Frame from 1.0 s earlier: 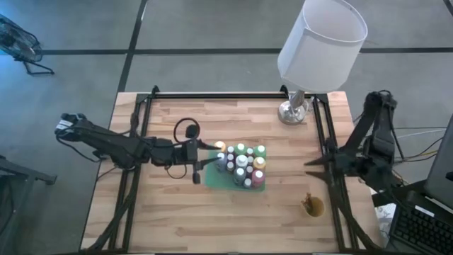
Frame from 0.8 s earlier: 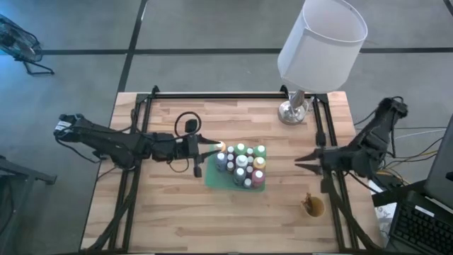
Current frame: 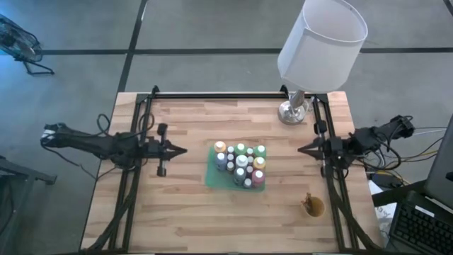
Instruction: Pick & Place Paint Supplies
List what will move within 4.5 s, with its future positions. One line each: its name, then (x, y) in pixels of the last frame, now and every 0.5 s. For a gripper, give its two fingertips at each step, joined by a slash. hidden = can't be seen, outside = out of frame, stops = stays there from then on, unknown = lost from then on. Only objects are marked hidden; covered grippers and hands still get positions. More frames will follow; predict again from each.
robot's right gripper: (296, 151)/(296, 151) (293, 150)/(293, 150) (290, 148)/(290, 147) (285, 149)/(285, 149) stops

